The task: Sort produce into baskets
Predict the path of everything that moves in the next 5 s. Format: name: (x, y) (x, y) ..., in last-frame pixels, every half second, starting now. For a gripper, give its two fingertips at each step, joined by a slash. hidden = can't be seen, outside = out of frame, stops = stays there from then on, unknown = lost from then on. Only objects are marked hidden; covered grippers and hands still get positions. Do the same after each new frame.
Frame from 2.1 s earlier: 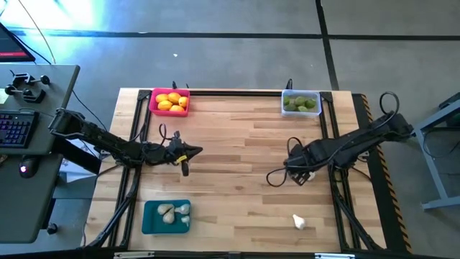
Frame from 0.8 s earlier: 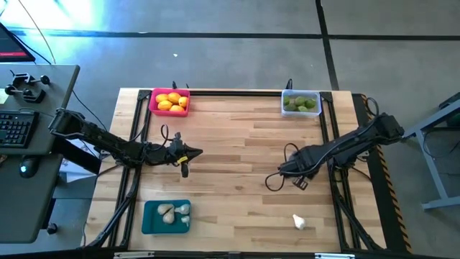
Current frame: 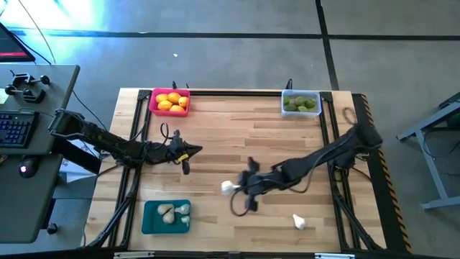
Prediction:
white garlic bulb: (229, 188) (205, 197) (182, 206) (167, 217) stops
off-white garlic bulb: (299, 222) (299, 222) (299, 222) (299, 222) (299, 222) (299, 222) hidden hidden hidden hidden (208, 197)
beige garlic bulb: (169, 217) (169, 217) (169, 217) (155, 224) stops
robot's right gripper: (238, 188)/(238, 188) (197, 203)/(197, 203) (183, 206)/(183, 205) (188, 208)/(188, 200) (209, 199)/(209, 199) (241, 205)/(241, 205) (294, 236)/(296, 233) (296, 228)/(305, 220) (295, 230)/(302, 223) (260, 221)/(261, 219) (209, 200)/(209, 197)

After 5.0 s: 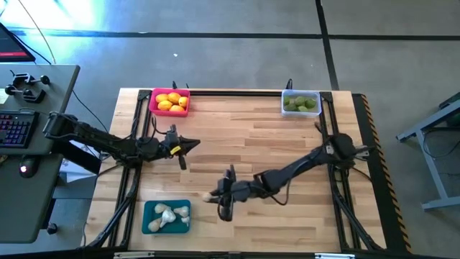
off-white garlic bulb: (208, 197) (185, 201) (177, 207) (176, 210) stops
robot's left gripper: (201, 142)/(201, 142) (200, 138)/(200, 138) (200, 138)/(200, 138) (200, 138)/(200, 138) (198, 139)/(198, 139) (194, 138)/(194, 138) (194, 138)/(194, 138) (189, 137)/(189, 137) (180, 133)/(180, 133) stops
robot's right gripper: (209, 200)/(209, 197) (189, 202)/(189, 199) (180, 210)/(180, 207) (182, 216)/(181, 203) (187, 200)/(187, 199) (193, 190)/(193, 190) (219, 175)/(219, 175) (260, 146)/(260, 146) (280, 136)/(280, 136) (289, 132)/(289, 132) (291, 127)/(291, 127)

